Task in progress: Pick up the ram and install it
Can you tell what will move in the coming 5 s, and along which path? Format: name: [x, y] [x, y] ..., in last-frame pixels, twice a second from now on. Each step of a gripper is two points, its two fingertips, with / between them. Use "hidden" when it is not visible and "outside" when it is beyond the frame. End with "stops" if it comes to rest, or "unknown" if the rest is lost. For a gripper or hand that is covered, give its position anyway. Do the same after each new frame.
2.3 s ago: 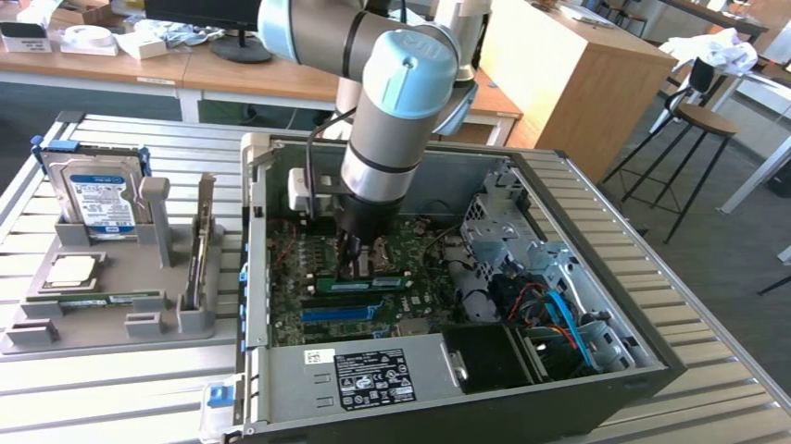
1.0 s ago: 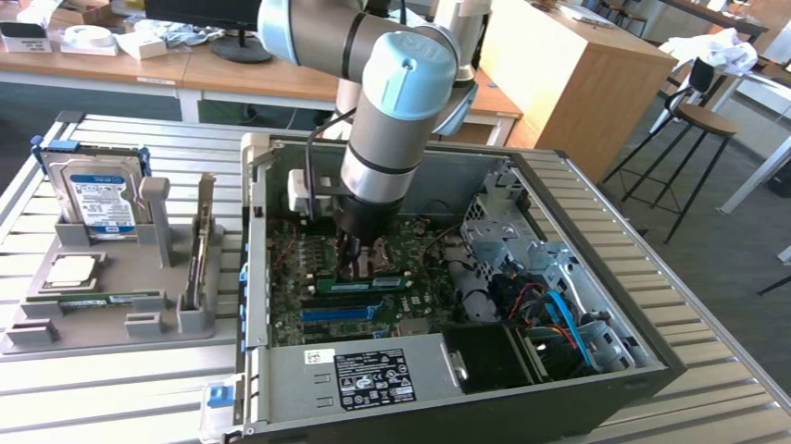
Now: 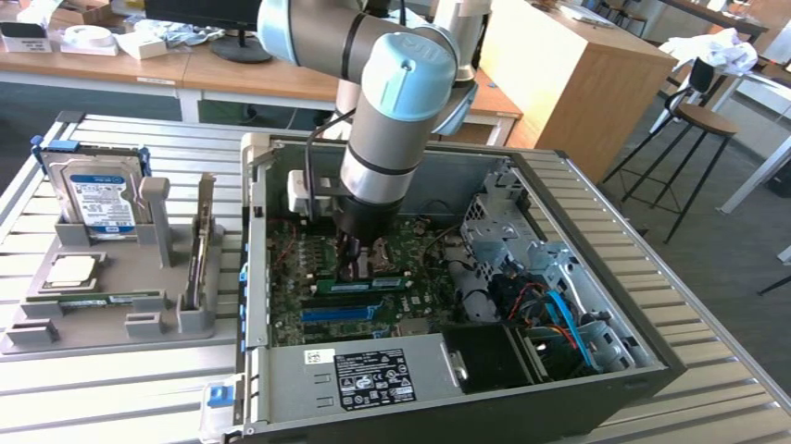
gripper: [341, 279]/[341, 279] [341, 279]/[341, 280] [342, 275]/[342, 275] [344, 267]/[344, 267] [346, 257]/[346, 258] [348, 249]/[348, 249] [350, 239]/[350, 239] [352, 228]/[352, 228] [354, 219]/[354, 219] stops

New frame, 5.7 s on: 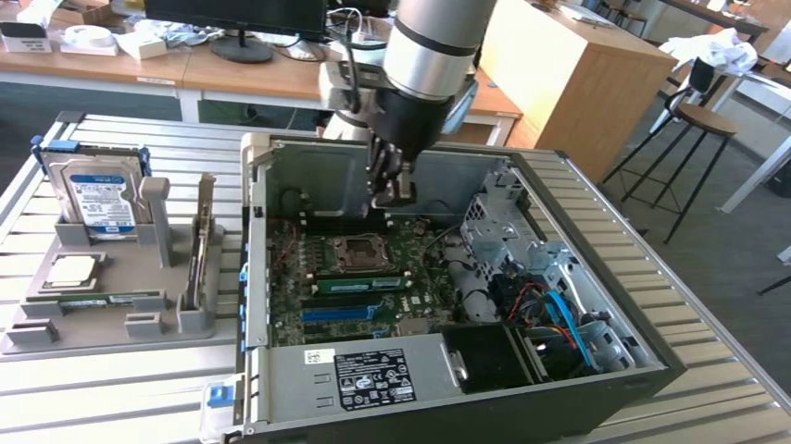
gripper: [371, 215]/[371, 215] [384, 215]/[384, 215] [388, 215]/[388, 215] stops

